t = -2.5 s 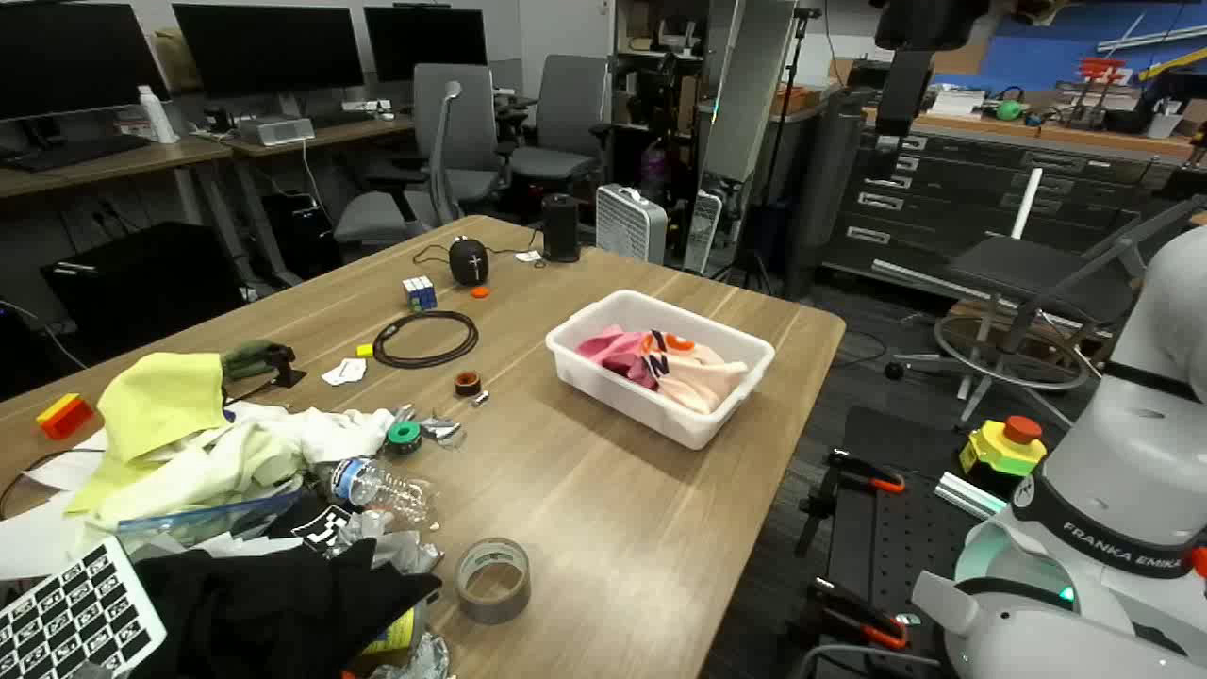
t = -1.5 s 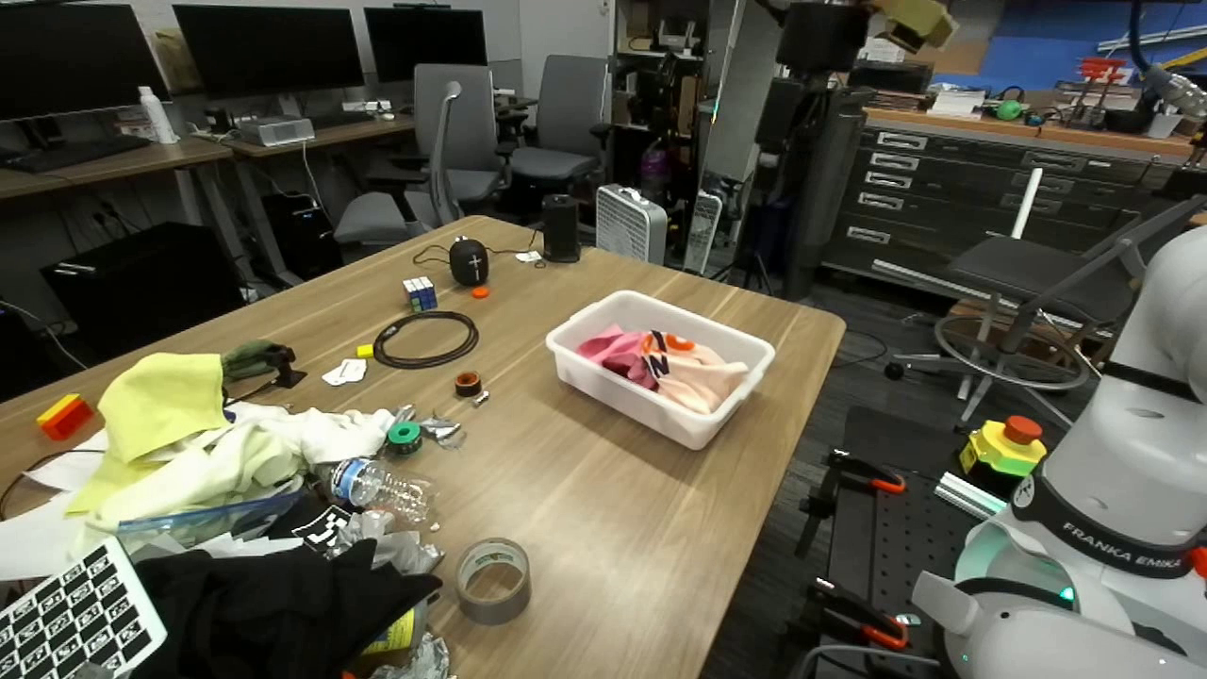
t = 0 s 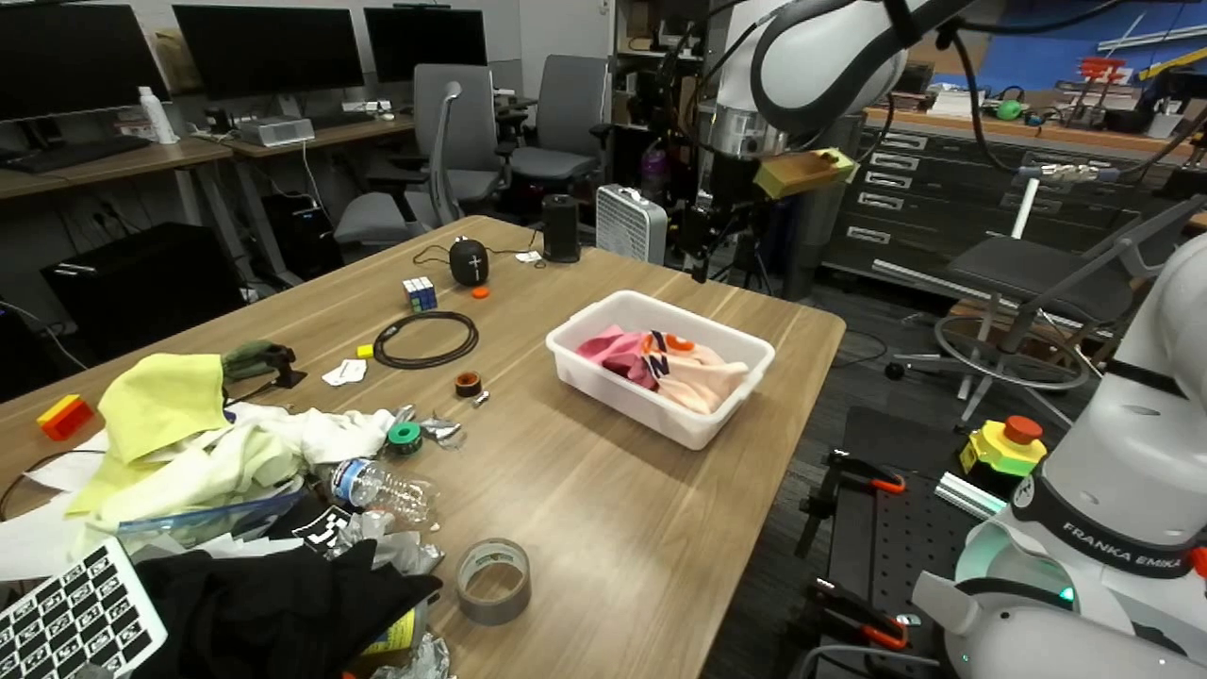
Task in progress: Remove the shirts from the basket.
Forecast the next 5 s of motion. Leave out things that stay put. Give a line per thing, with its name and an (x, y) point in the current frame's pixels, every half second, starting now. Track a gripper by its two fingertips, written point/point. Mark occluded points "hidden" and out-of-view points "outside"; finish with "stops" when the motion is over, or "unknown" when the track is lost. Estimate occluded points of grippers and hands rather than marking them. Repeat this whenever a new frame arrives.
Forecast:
gripper: (741, 264)/(701, 280) (740, 286)/(705, 304) (701, 299)/(670, 321) (679, 334)/(651, 362) (680, 305)/(648, 333) (690, 329)/(657, 359) (701, 352)/(669, 384) (698, 351)/(666, 383) (695, 353)/(663, 383) (694, 358)/(671, 382) (687, 370)/(682, 376)

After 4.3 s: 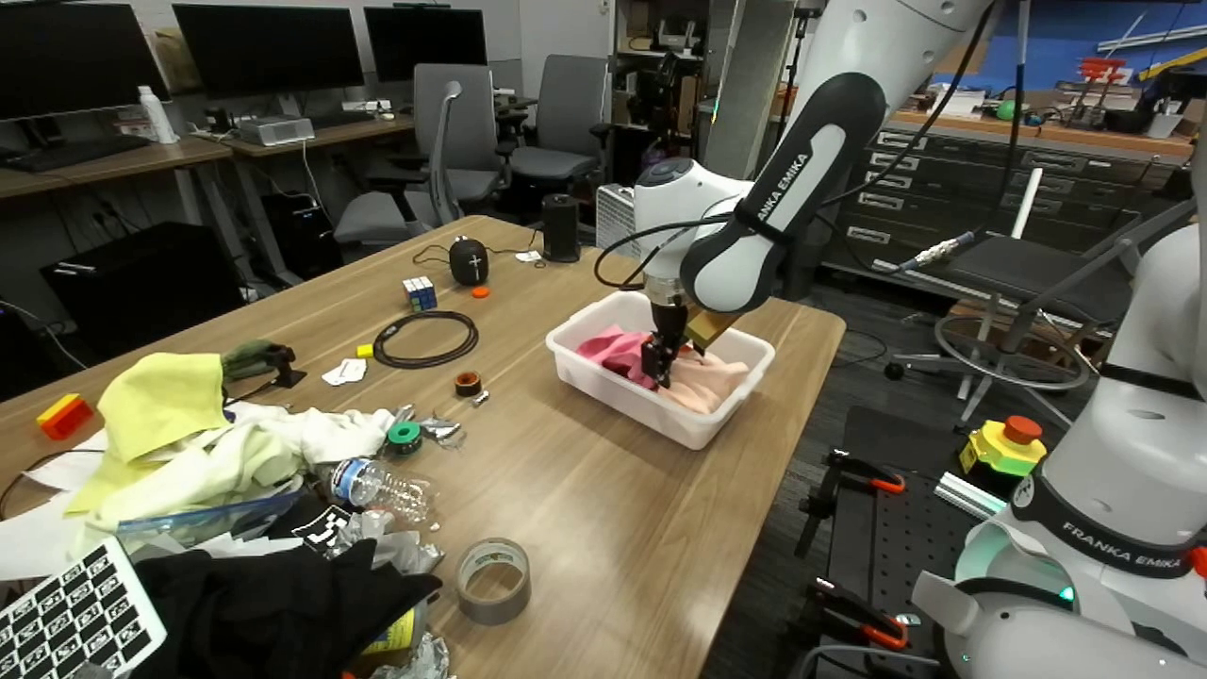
peach printed shirt: (688, 373) (692, 375) (694, 372) (701, 343) (716, 282) (739, 226) (752, 182) (696, 189) (639, 197) (591, 321) (571, 534)
gripper: (696, 353)/(665, 383) (692, 365)/(678, 380) (685, 366)/(683, 368) (701, 301)/(699, 303) (730, 210)/(727, 212) (761, 130)/(760, 131) (769, 96)/(768, 97) (734, 87)/(735, 88) (689, 91)/(689, 92) (609, 43)/(604, 45) (631, 50)/(603, 72)

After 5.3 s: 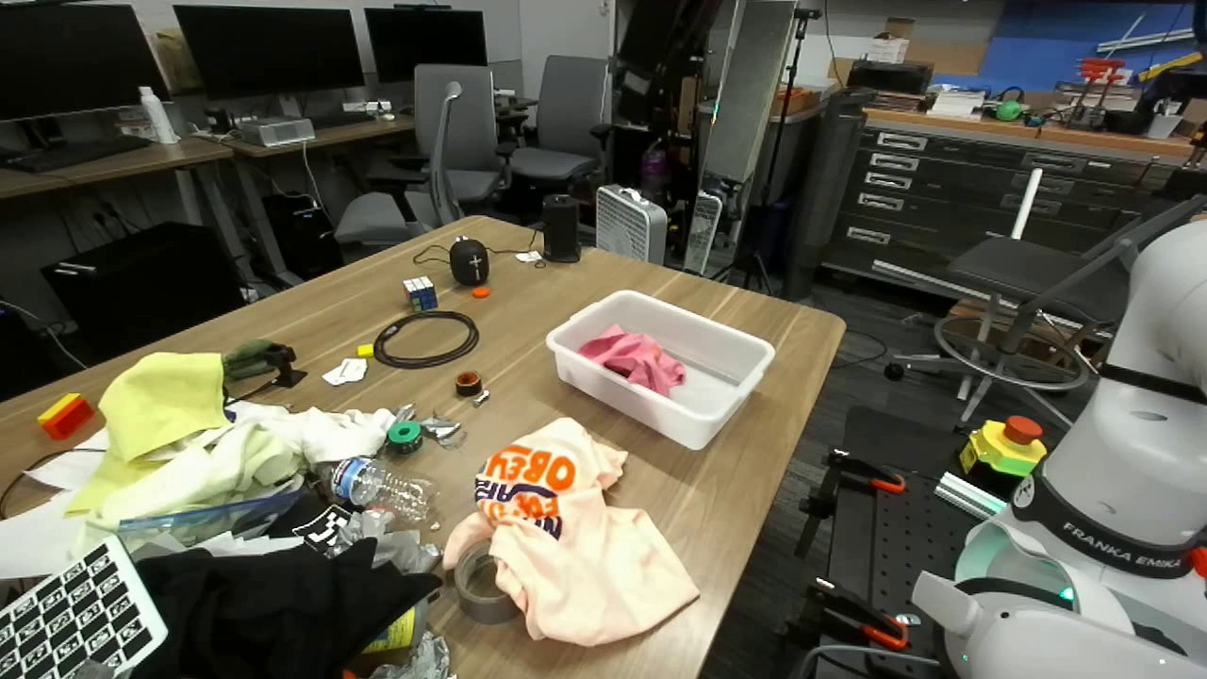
gripper: (666, 81)/(631, 114) (727, 167)/(693, 197) (735, 226)/(699, 251) (713, 253)/(675, 275) (692, 279)/(648, 300) (690, 316)/(650, 343) (691, 338)/(651, 366) (695, 345)/(653, 371) (673, 342)/(630, 363) (677, 361)/(635, 382) (672, 374)/(642, 391)

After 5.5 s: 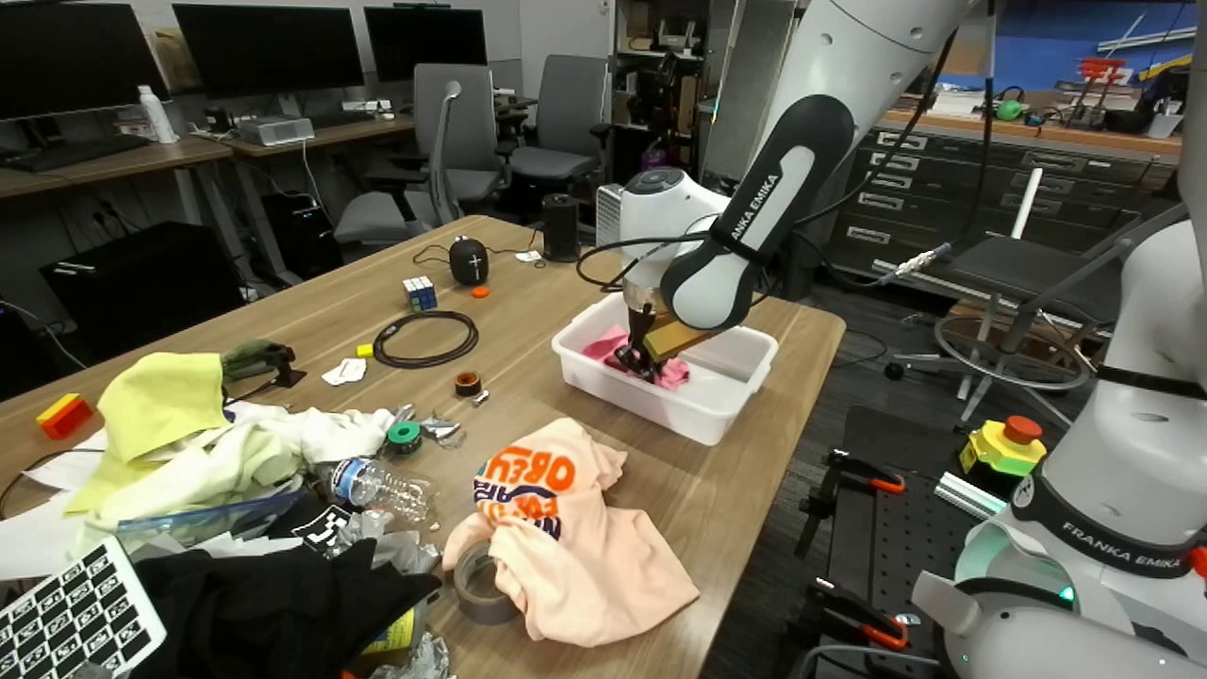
pink shirt: (636, 360) (636, 360) (636, 342) (648, 260) (666, 183) (662, 205) (658, 223) (609, 237) (607, 473) stops
gripper: (656, 377)/(649, 381) (644, 354)/(643, 354) (643, 299)/(642, 299) (667, 180)/(666, 180) (689, 94)/(688, 94) (693, 91)/(692, 91) (680, 103)/(680, 104) (633, 117)/(630, 118) (662, 131)/(628, 154) (766, 156)/(740, 196) (886, 150)/(888, 181)

